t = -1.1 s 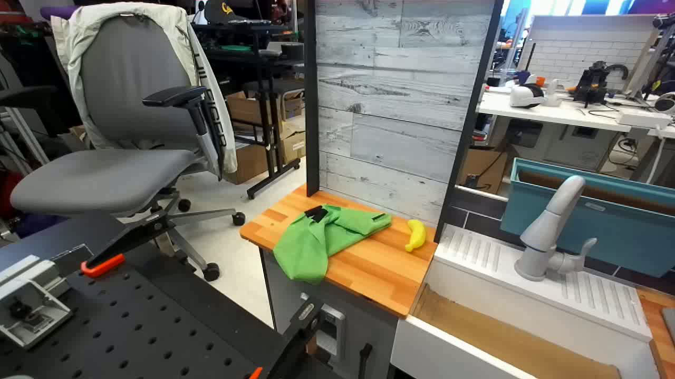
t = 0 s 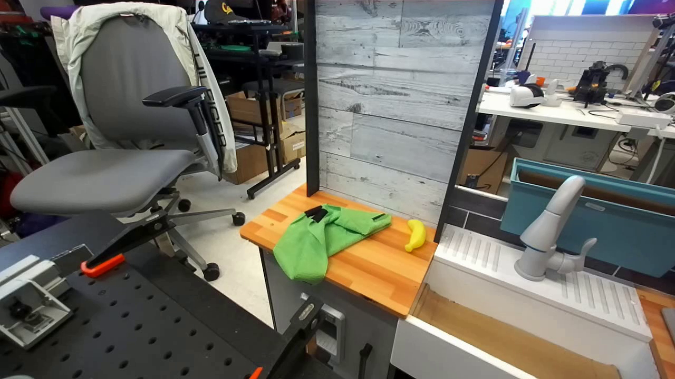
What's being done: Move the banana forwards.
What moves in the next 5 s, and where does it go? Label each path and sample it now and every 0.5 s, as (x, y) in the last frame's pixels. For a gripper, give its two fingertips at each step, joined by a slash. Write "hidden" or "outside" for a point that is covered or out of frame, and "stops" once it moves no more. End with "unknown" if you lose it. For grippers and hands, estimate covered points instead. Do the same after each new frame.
gripper: outside outside (378, 86)/(322, 73) (416, 154)/(371, 134) (433, 204)/(394, 181) (439, 227)/(405, 203) (433, 245)/(402, 221) (429, 253)/(412, 239) (425, 253)/(417, 246) (426, 253)/(418, 247) (425, 239)/(416, 234)

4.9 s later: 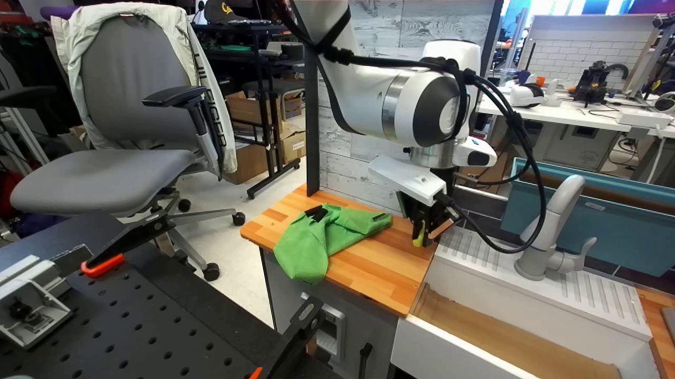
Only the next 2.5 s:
yellow toy banana: (421, 232) (410, 225) (404, 246) (401, 259) (400, 266) (399, 273)
gripper: (426, 244)/(417, 239) (417, 237)/(407, 232) (411, 260)/(400, 255) (407, 278)/(395, 274) (407, 290)/(394, 286) (421, 293)/(384, 282)

